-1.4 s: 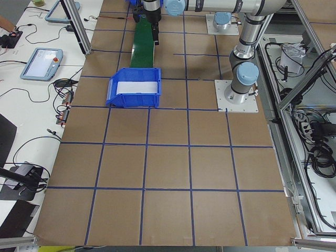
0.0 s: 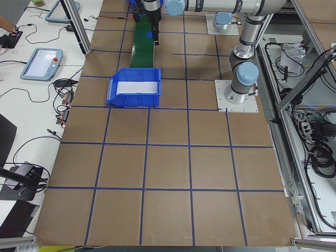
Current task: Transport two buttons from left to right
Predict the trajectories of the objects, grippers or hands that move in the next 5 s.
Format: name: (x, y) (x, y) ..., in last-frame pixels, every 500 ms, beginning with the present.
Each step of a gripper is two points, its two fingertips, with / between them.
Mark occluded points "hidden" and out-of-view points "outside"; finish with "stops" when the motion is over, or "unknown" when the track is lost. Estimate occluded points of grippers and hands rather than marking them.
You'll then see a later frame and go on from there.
robot's right gripper: (149, 6)/(139, 6) (150, 6)/(139, 6) (150, 6)/(139, 6) (149, 6)/(139, 6) (146, 5)/(141, 4) outside outside outside outside outside outside

